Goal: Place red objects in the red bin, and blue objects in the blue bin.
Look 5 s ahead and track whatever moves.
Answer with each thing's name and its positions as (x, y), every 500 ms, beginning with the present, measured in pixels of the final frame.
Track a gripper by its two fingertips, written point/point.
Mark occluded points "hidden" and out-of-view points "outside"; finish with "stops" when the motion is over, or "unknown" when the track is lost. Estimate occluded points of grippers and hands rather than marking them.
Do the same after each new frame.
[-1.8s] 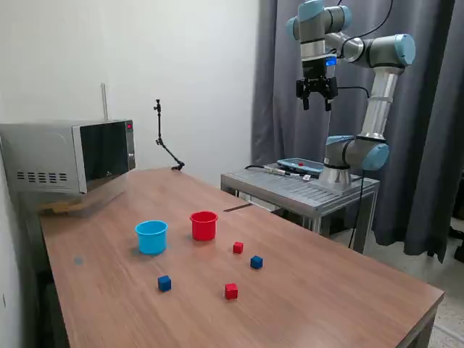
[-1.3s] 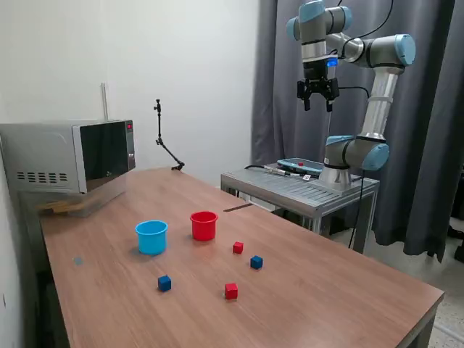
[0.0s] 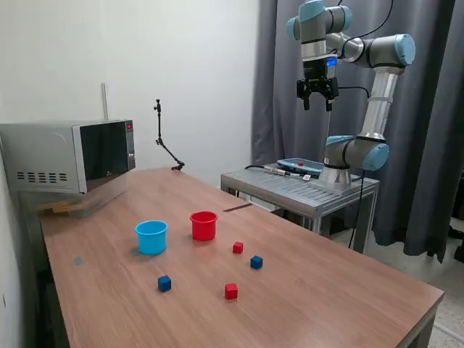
gripper: (308, 110)/(329, 110) (308, 109)/(328, 110) (308, 110)/(329, 111) (307, 109)/(327, 110) (300, 107)/(321, 108) (293, 104)/(313, 105) (279, 117)/(300, 118) (268, 137)/(288, 139) (256, 151)/(275, 153) (247, 164)/(266, 168) (239, 182)/(257, 188)

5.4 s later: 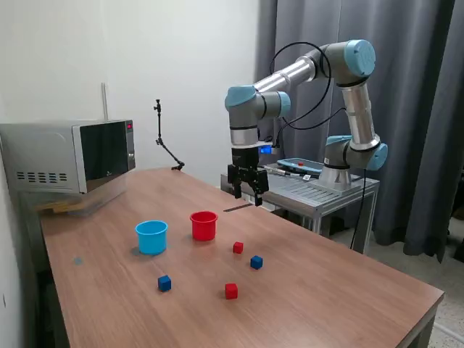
gripper: (239, 198)/(258, 205) (240, 210)/(258, 219) (236, 218)/(254, 228) (234, 223)/(256, 231) (237, 233)/(262, 237) (232, 240)/(257, 243) (228, 243)/(253, 246) (226, 243)/(250, 246) (227, 243)/(252, 247) (239, 248)/(239, 248) (237, 246)/(237, 246)

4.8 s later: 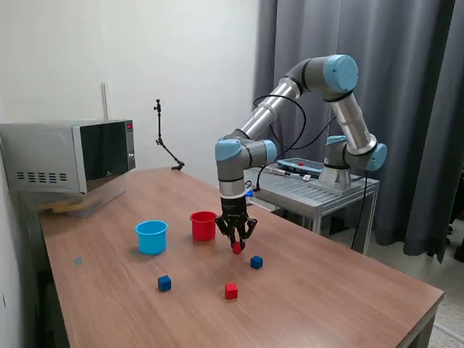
red cube: (237, 248) (232, 234) (226, 220) (223, 212) (219, 203) (213, 197) (207, 196) (203, 196) (201, 204) (201, 209) hidden
gripper: (238, 248)/(238, 248) (234, 239)/(234, 239) (228, 221)/(228, 221) (227, 208)/(227, 208) (224, 201)/(224, 201) (215, 198)/(215, 198) (208, 196)/(208, 196) (204, 197)/(204, 197) (201, 204)/(201, 204) (202, 210)/(202, 210) (203, 211)/(203, 211)

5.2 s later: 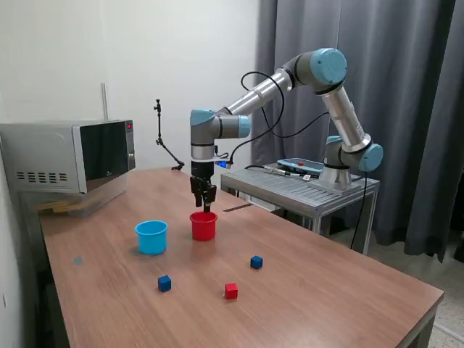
gripper: (203, 211)/(203, 211) (197, 203)/(208, 211) (195, 199)/(206, 207) (193, 190)/(204, 199) (198, 191)/(209, 200) (203, 189)/(212, 200) (205, 184)/(215, 196) (216, 169)/(227, 177) (224, 154)/(235, 161) (224, 159)/(235, 166) (221, 182)/(232, 192)

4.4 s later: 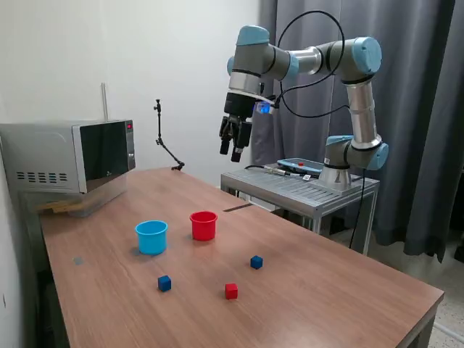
gripper: (224, 155)/(235, 162) (222, 178)/(233, 187) (218, 200)/(229, 212) (225, 225)/(240, 239) (226, 243)/(242, 260) (228, 257)/(243, 275) (229, 266)/(241, 285) (232, 273)/(244, 293) (234, 276)/(246, 297) (238, 291)/(238, 291) (238, 291)/(238, 291)

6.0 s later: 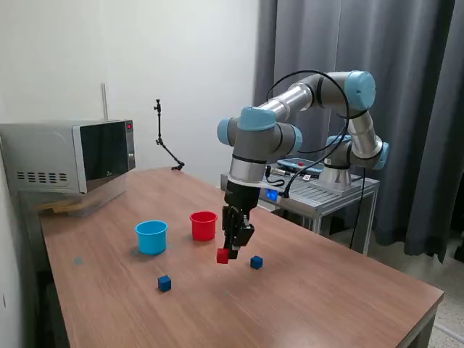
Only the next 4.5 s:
red cube: (223, 256) (229, 236) (229, 220) (223, 207) (219, 198) (216, 194) (215, 195) (212, 195) (208, 196) (206, 202)
gripper: (231, 256)/(231, 256) (237, 237)/(237, 237) (237, 220)/(237, 220) (230, 207)/(230, 207) (224, 197)/(224, 197) (222, 193)/(222, 193) (220, 195)/(220, 195) (217, 195)/(217, 195) (212, 195)/(212, 195) (210, 203)/(210, 203)

